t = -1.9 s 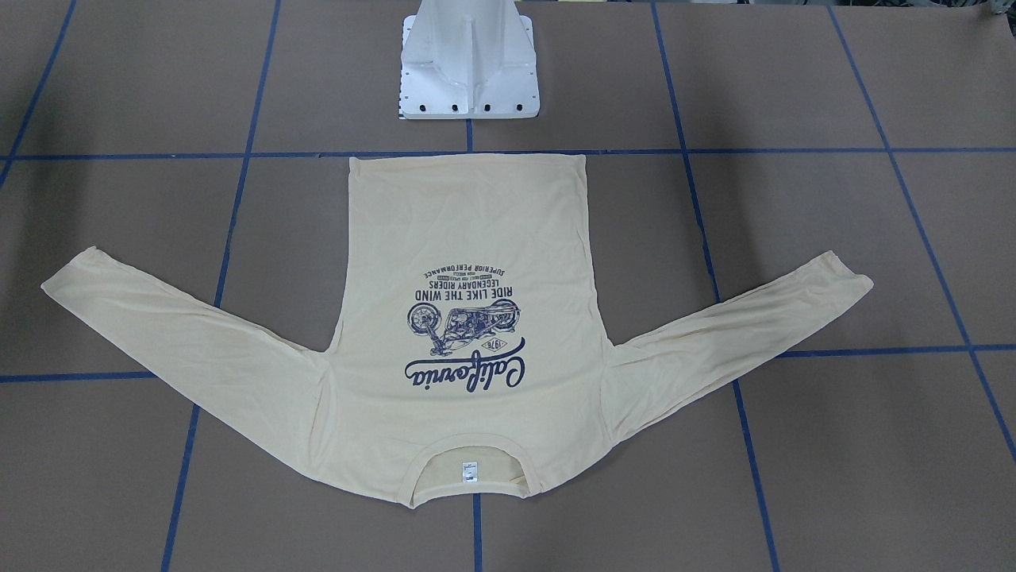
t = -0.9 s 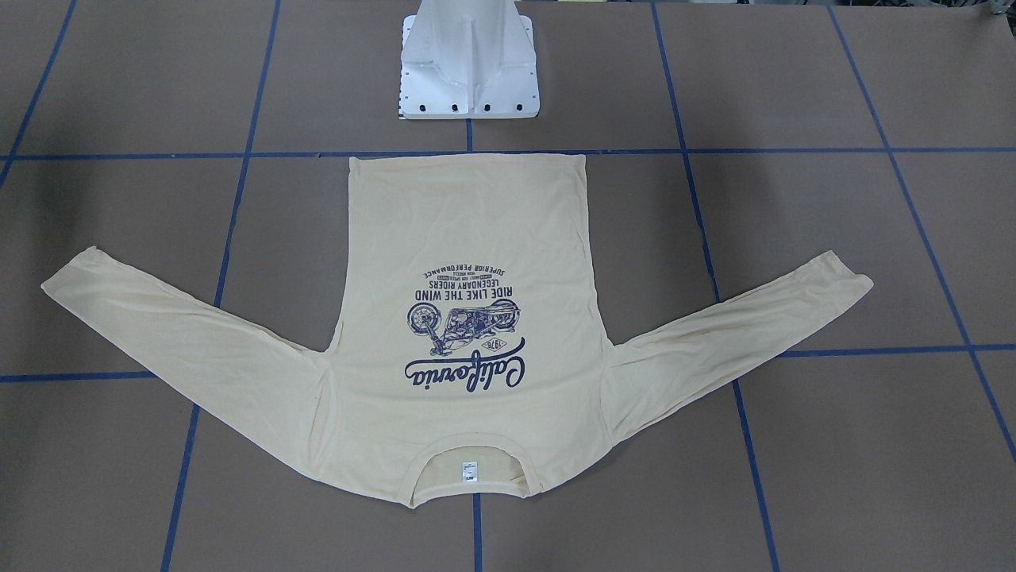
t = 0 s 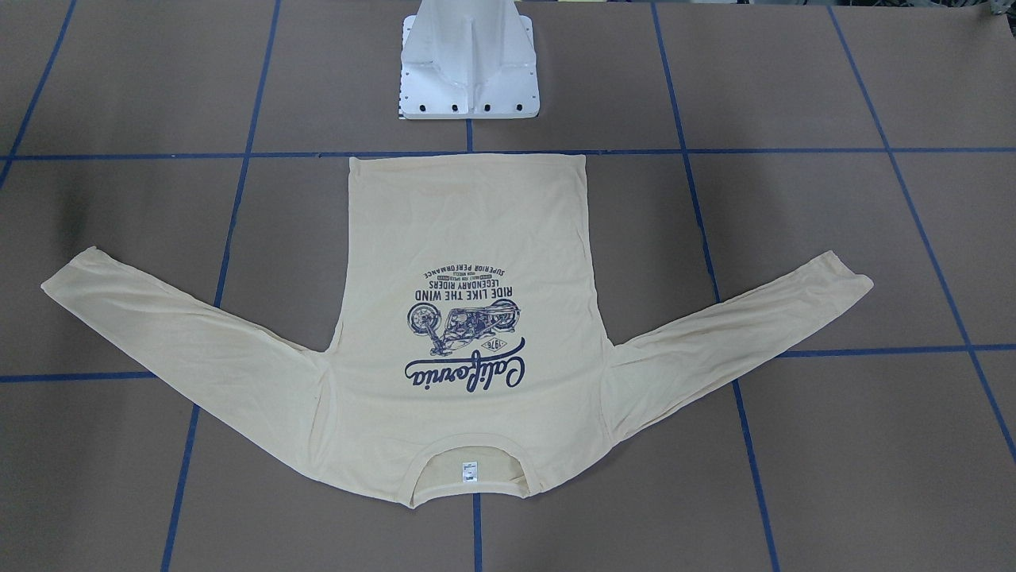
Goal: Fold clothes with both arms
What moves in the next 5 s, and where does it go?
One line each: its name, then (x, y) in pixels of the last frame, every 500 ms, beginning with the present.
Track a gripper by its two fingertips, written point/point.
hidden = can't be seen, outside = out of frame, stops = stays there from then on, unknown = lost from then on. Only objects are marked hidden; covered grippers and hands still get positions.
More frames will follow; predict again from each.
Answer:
cream long-sleeve shirt: (462, 334) (462, 334) (462, 334) (462, 334) (462, 334) (462, 334) (462, 334) (464, 334) (472, 335) (480, 337) (492, 337)
robot's right gripper: outside (51, 248)/outside (64, 270)/(9, 284) (75, 278)/(28, 289) (76, 281)/(35, 290) (70, 281)/(33, 289) (59, 286)/(50, 288) (63, 285)/(63, 285) (89, 281)/(89, 281) (243, 309)/(243, 309) (446, 335)/(446, 335)

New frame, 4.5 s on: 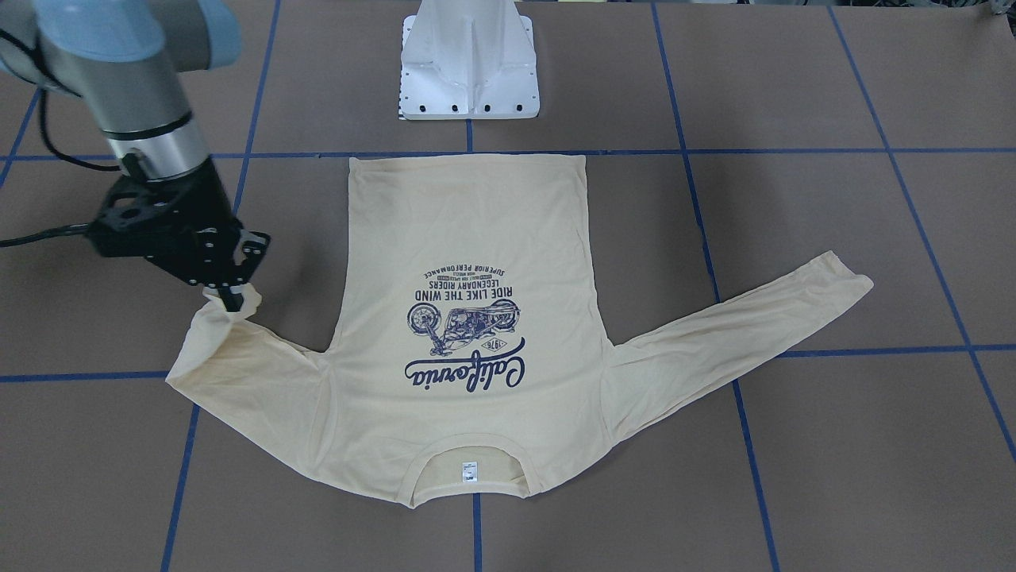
cream long-sleeve shirt: (479, 337) (491, 337) (496, 335) stops
robot's left gripper: outside outside outside outside outside outside outside/(952, 262) (958, 297)/(898, 281) (918, 297)/(865, 284) (893, 294)/(854, 284) (877, 292)/(848, 284)
robot's right gripper: (233, 307)/(233, 307) (436, 334)/(436, 334) (590, 327)/(590, 327) (655, 314)/(625, 308) (709, 290)/(633, 277) (587, 285)/(513, 282) (349, 262)/(274, 275) (172, 252)/(98, 271) (91, 243)/(16, 259) stops

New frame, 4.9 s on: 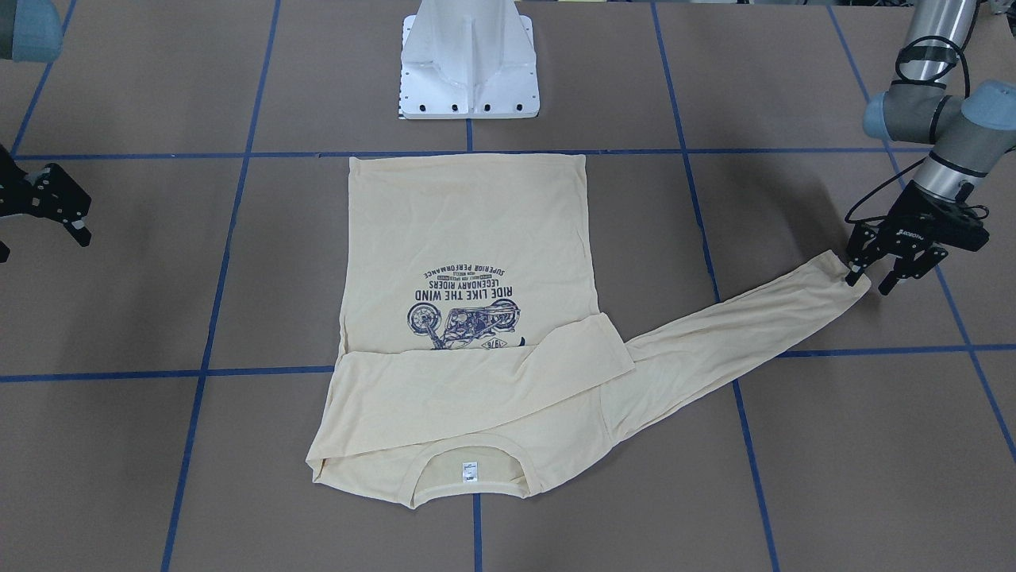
cream long-sleeve shirt: (500, 334) (500, 334) (500, 334) (496, 334) (488, 335) (481, 335) stops
robot's left gripper: (879, 292)/(849, 284) (868, 291)/(846, 284) (850, 286)/(850, 286) (819, 284)/(818, 284) (738, 293)/(737, 293) (567, 297)/(566, 297) (413, 356)/(413, 356) (367, 348)/(349, 355) (381, 323)/(317, 337) (497, 277)/(434, 275) (612, 207)/(556, 196)
robot's right gripper: (86, 243)/(11, 258) (86, 244)/(11, 258) (87, 245)/(12, 259) (88, 246)/(13, 260) (88, 246)/(13, 261) (89, 247)/(14, 261) (90, 247)/(15, 262) (92, 248)/(17, 263) (109, 260)/(34, 276) (220, 249)/(153, 261) (329, 180)/(269, 186)

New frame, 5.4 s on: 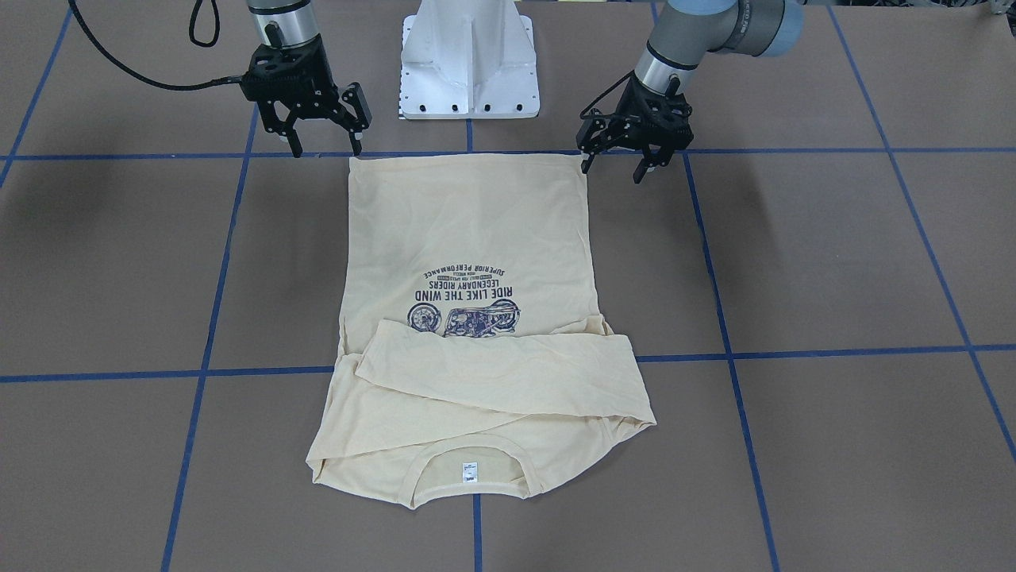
robot's left gripper: (633, 182)/(585, 172) (617, 160)/(575, 156) (593, 156)/(571, 155) (586, 157)/(568, 156) (577, 157)/(576, 157) stops
robot's right gripper: (356, 155)/(302, 157) (361, 148)/(307, 150) (362, 148)/(308, 150) (363, 148)/(309, 150) (364, 148)/(311, 150) (375, 158)/(322, 160) (380, 161)/(332, 162) (367, 169)/(338, 169) (361, 170)/(348, 170) (359, 170)/(347, 170) (357, 167)/(356, 167)

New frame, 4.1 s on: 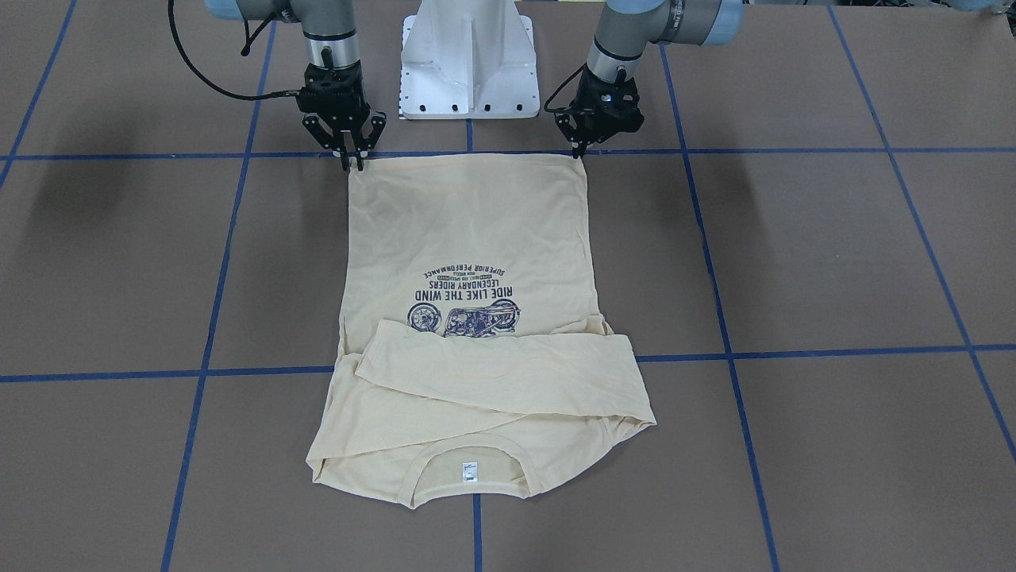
cream long-sleeve shirt: (473, 334) (473, 329) (473, 324) (473, 319) (473, 293) (473, 267) (474, 254) (476, 266) stops
robot's left gripper: (577, 157)/(576, 157) (576, 156)/(575, 156) (575, 155)/(574, 155) (567, 108)/(566, 108) (567, 3)/(567, 3) (567, 34)/(566, 33) (574, 147)/(573, 147) (602, 183)/(602, 183) (615, 237)/(614, 237) (621, 287)/(620, 287) (634, 285)/(602, 283)
robot's right gripper: (361, 170)/(348, 170) (360, 170)/(347, 170) (358, 166)/(357, 166) (353, 132)/(352, 132) (341, 22)/(341, 23) (344, 60)/(344, 60) (364, 187)/(363, 187) (350, 240)/(348, 239) (347, 270)/(346, 270) (350, 306)/(350, 306) (363, 311)/(335, 312)

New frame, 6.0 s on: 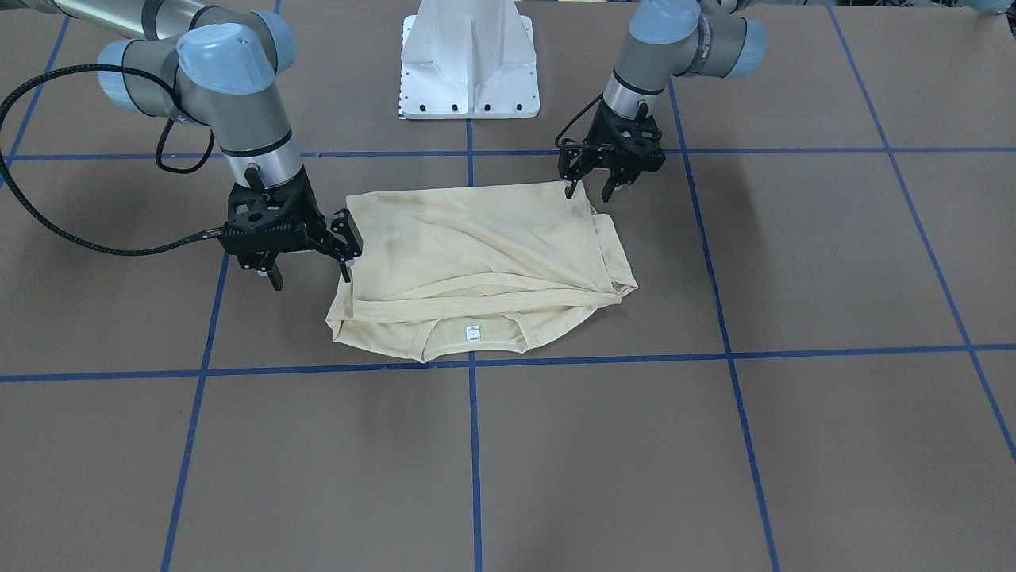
cream long-sleeve shirt: (476, 272) (476, 272) (477, 272) (483, 274) (513, 299) (570, 350) (610, 386) stops
robot's left gripper: (607, 199)/(566, 195) (593, 196)/(567, 194) (584, 195)/(571, 193) (583, 197)/(582, 197) (652, 270)/(652, 270) (714, 439)/(713, 439) (754, 494)/(719, 490) (795, 421)/(727, 407) (805, 399)/(738, 385) stops
robot's right gripper: (347, 280)/(284, 288) (346, 280)/(283, 288) (345, 281)/(282, 288) (344, 282)/(281, 289) (343, 284)/(281, 290) (347, 283)/(285, 290) (356, 283)/(293, 290) (452, 308)/(392, 307) (525, 304)/(473, 298) (517, 301)/(496, 299) (511, 303)/(497, 302)

